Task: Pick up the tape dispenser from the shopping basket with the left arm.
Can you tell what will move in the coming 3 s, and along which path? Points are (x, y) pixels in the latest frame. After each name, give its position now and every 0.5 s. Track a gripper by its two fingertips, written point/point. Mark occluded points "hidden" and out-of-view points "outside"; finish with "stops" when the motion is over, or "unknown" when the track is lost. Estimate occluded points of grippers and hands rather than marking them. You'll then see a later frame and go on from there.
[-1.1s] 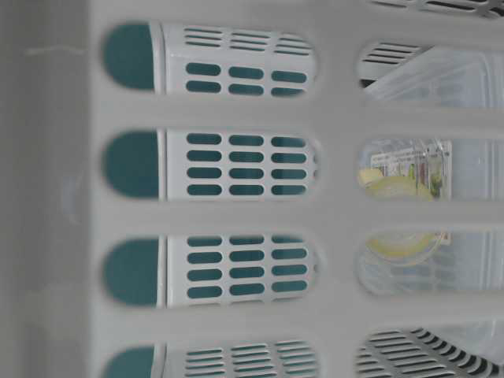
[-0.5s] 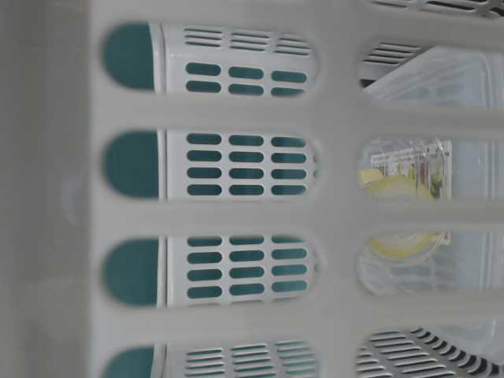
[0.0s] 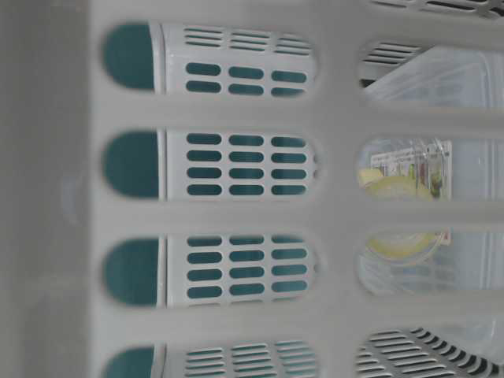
clear tape dispenser with yellow tape roll: (402, 202) (402, 202) (402, 202) (264, 200) (96, 197) (67, 197) (72, 197)
black robot gripper: outside (303, 227)/(283, 217) (406, 225)/(387, 215) (289, 223)/(273, 214) (119, 221)/(105, 213) (89, 220)/(76, 213) (93, 220)/(80, 213)

